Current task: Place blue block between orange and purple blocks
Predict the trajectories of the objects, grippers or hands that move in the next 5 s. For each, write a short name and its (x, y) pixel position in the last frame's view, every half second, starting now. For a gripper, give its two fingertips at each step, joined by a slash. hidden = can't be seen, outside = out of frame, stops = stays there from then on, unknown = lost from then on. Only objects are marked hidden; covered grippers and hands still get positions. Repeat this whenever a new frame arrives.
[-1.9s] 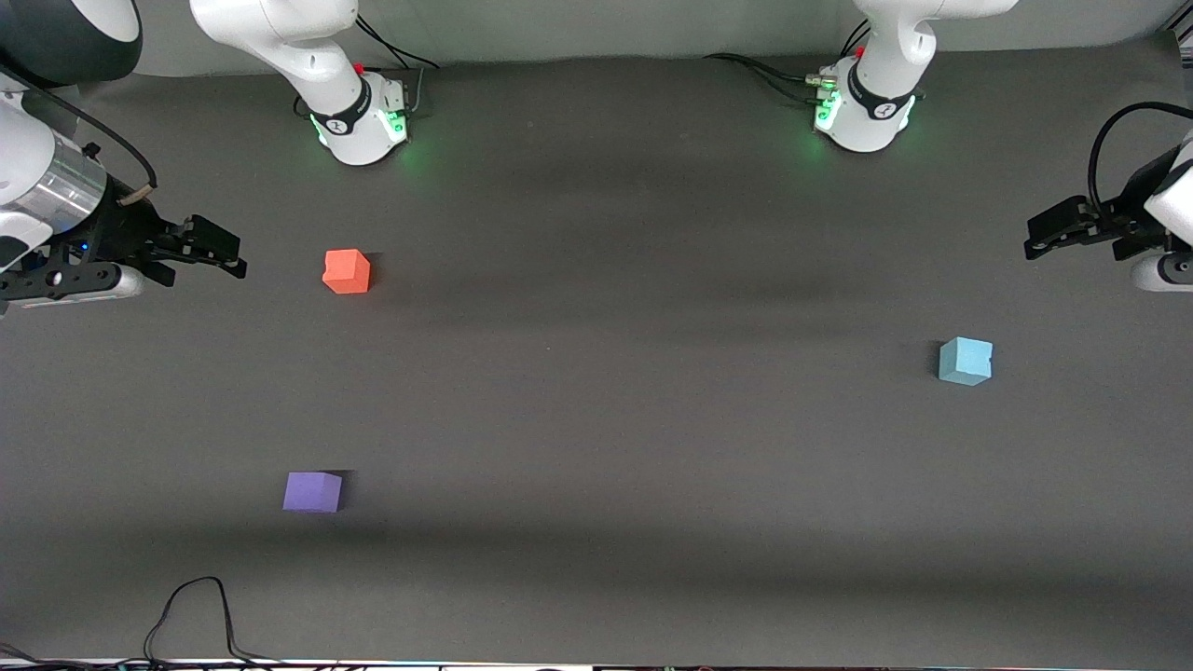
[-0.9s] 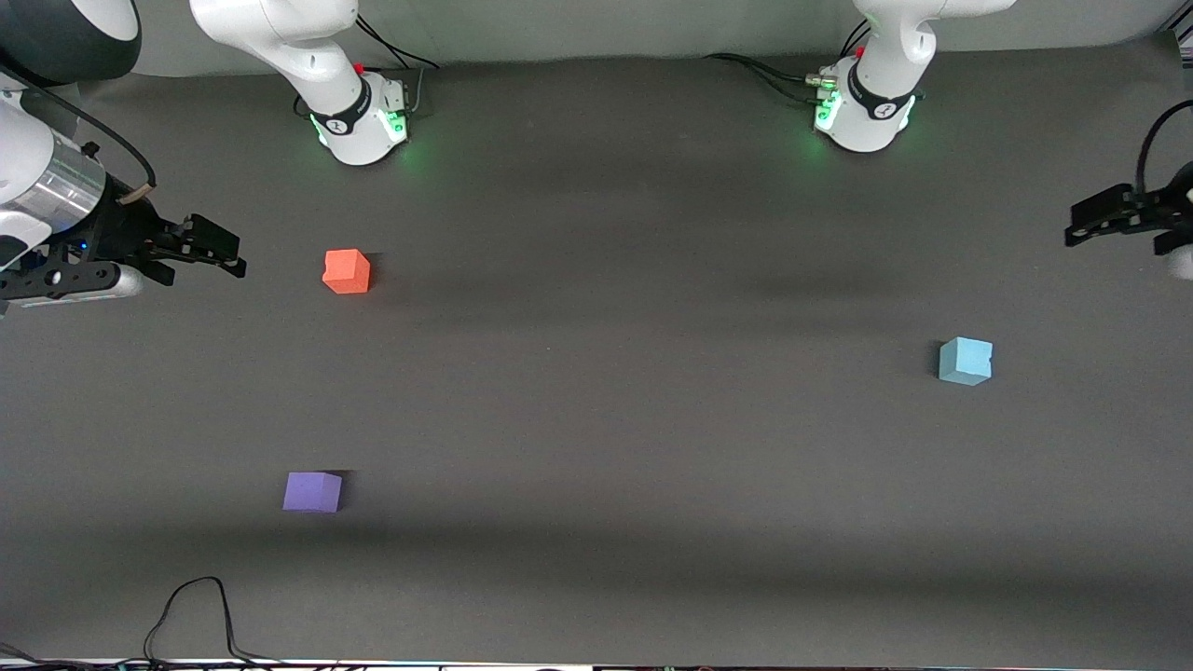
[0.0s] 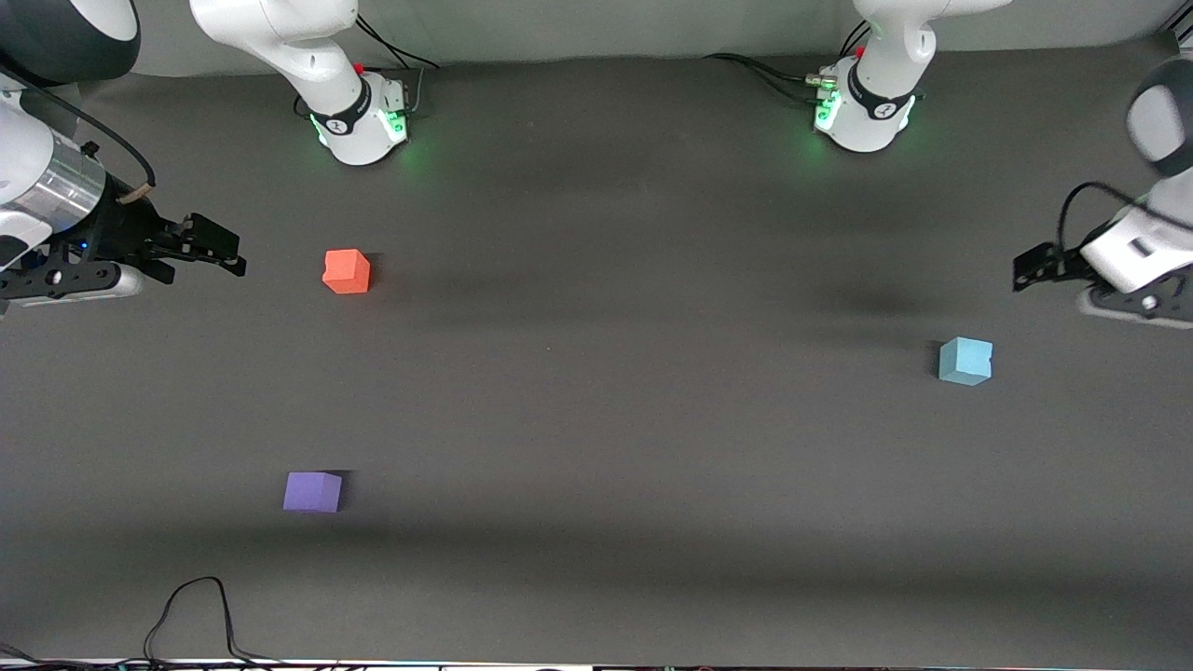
light blue block: (966, 362) (966, 362) (966, 362) (966, 362) (987, 359) (983, 348) (800, 335) (643, 330) hidden hidden (570, 328)
robot's left gripper: (1015, 289)/(1081, 298) (968, 344)/(1025, 354) (944, 366)/(997, 378) (941, 361)/(984, 370) (968, 365)/(1000, 370) (996, 351)/(1034, 353) (764, 340)/(801, 333) (584, 339)/(616, 333) (550, 327)/(577, 324) (541, 330)/(586, 326) (561, 351)/(615, 340)
robot's right gripper: (176, 277)/(241, 269) (175, 276)/(240, 269) (166, 277)/(231, 271) (162, 277)/(226, 272) (162, 278)/(226, 273) (164, 281)/(228, 276) (164, 281)/(228, 277) (164, 282)/(228, 277) (164, 282)/(228, 277) (166, 282)/(230, 277) (151, 283)/(215, 277)

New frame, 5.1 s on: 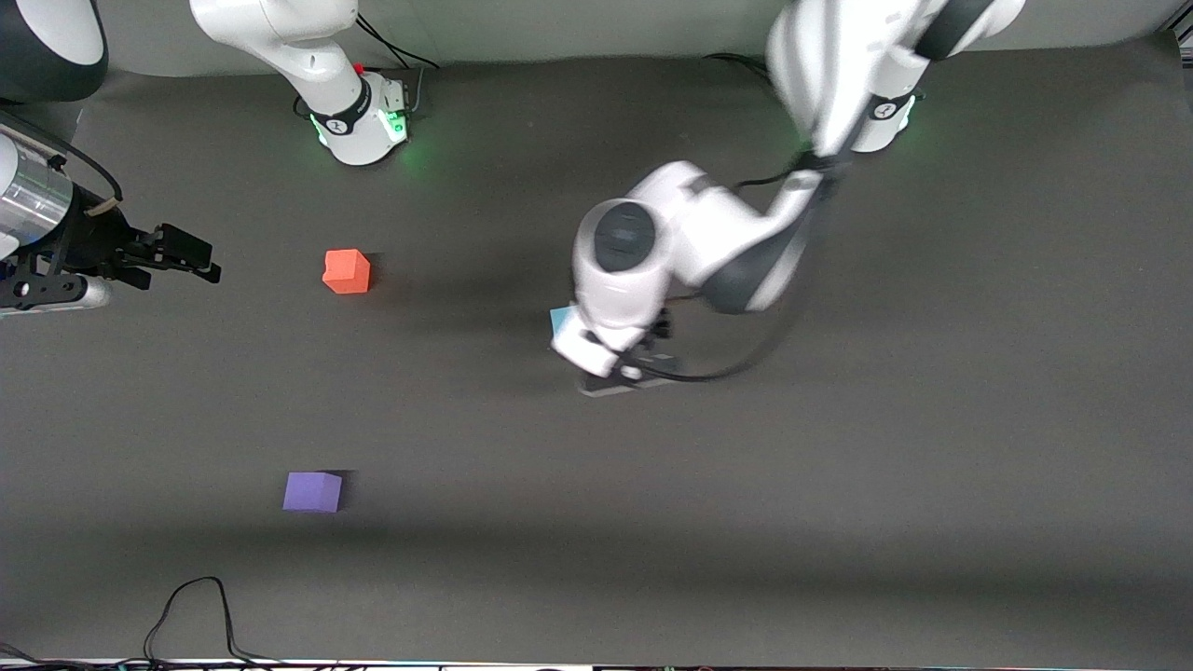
light blue block: (570, 328) (570, 328) (570, 328) (570, 328) (570, 328) (570, 328) (570, 328) (571, 329) (564, 336) (543, 350) (485, 349)
robot's left gripper: (583, 355)/(641, 344) (821, 339)/(889, 333) (999, 299)/(1072, 297) (1021, 278)/(1098, 273) (1035, 260)/(1114, 255) (1035, 256)/(1116, 252) (1027, 255)/(1107, 252) stops
robot's right gripper: (152, 283)/(216, 276) (202, 275)/(268, 264) (364, 236)/(433, 232) (497, 283)/(562, 283) (538, 326)/(591, 325) (543, 330)/(592, 330) (549, 328)/(595, 327) (551, 323)/(595, 321) (551, 331)/(580, 330) (523, 342)/(558, 342) (465, 340)/(506, 337)

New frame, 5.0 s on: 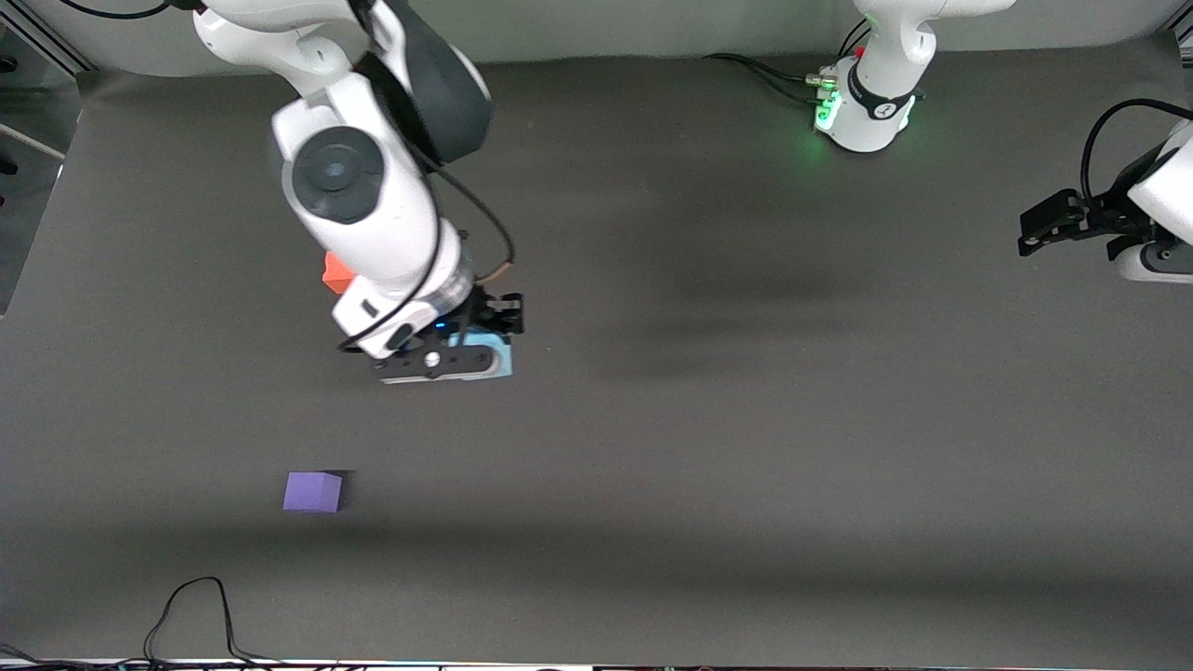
light blue block: (483, 349) (258, 358) (279, 368) (300, 378) (314, 384) (322, 386) (329, 389) stops
robot's right gripper: (461, 340)/(502, 337) (250, 348)/(292, 342) (165, 338)/(201, 333) (285, 370)/(317, 364) (315, 384)/(343, 379) (319, 385)/(349, 380) (307, 386)/(351, 379) (233, 388)/(281, 378) (175, 390)/(231, 377) (171, 391)/(234, 375) (132, 359)/(196, 344)

